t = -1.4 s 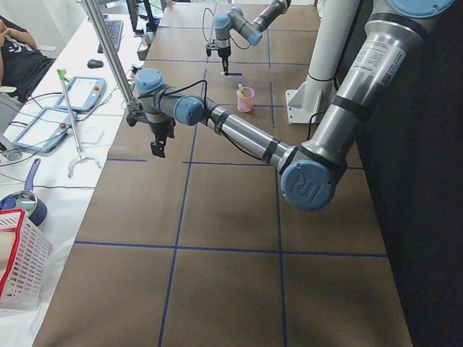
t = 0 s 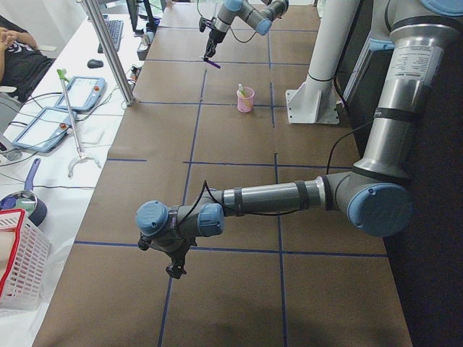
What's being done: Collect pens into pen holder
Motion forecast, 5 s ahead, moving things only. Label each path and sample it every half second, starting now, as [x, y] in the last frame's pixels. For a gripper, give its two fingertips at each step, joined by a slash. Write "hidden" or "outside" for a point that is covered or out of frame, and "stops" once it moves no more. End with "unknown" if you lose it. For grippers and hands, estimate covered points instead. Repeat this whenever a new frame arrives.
purple pen: [211, 63] [217, 61] [225, 65] [237, 77] [242, 84] [242, 88] [243, 91] [244, 94] stops
robot's left gripper: [184, 271]/[194, 246] [187, 273]/[196, 248] [188, 274]/[197, 249] [189, 275]/[198, 250] [189, 275]/[198, 250] [186, 276]/[196, 251] [186, 277]/[196, 251] [185, 275]/[196, 249] [195, 267]/[205, 242] [212, 260]/[221, 235] [215, 263]/[223, 237]
robot's right gripper: [205, 62]/[205, 61] [210, 56]/[209, 54] [224, 68]/[223, 66] [236, 79]/[235, 77] [237, 85]/[236, 83] [237, 86]/[236, 84] [238, 87]/[233, 77] [224, 74]/[220, 65] [208, 48]/[205, 39] [203, 30]/[201, 23] [208, 17]/[205, 11]

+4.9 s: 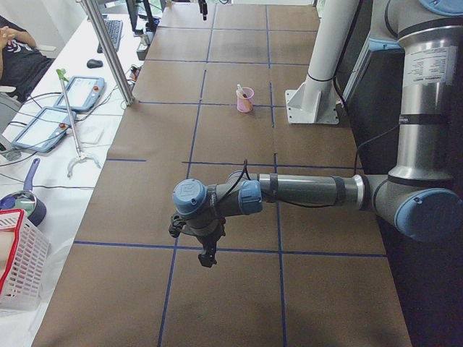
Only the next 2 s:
robot's right gripper: [206, 19]/[203, 13] [217, 8]/[213, 2] [230, 3]/outside [235, 2]/outside [235, 2]/outside

